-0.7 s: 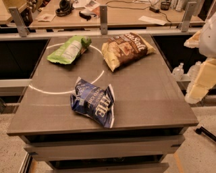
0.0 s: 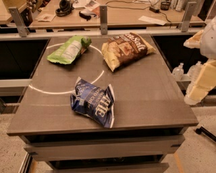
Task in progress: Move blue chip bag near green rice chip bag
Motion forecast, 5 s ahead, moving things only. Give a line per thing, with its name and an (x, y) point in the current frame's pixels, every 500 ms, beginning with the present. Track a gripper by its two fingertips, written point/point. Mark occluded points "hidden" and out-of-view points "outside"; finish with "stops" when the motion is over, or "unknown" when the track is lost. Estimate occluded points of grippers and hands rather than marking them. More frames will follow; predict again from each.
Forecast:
blue chip bag: (93, 102) (93, 102) (93, 102) (93, 102) (93, 102) (93, 102) (93, 102) (93, 102) (93, 102) (92, 102) (90, 96)
robot gripper: (188, 102)/(184, 44) (179, 107)/(178, 50) (169, 113)/(171, 56) (160, 118)/(165, 61) (147, 122)/(153, 67) (132, 127)/(138, 72) (117, 128)/(124, 76) (103, 129)/(111, 78) (94, 128)/(102, 82) (89, 124)/(95, 86) (89, 110)/(94, 84)

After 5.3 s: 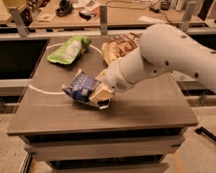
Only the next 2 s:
blue chip bag: (88, 90) (86, 82) (83, 73) (80, 66) (75, 60)
robot gripper: (90, 99)/(94, 81) (89, 90)/(93, 73) (87, 80)/(91, 65) (84, 72)/(89, 58) (79, 66)/(85, 52)

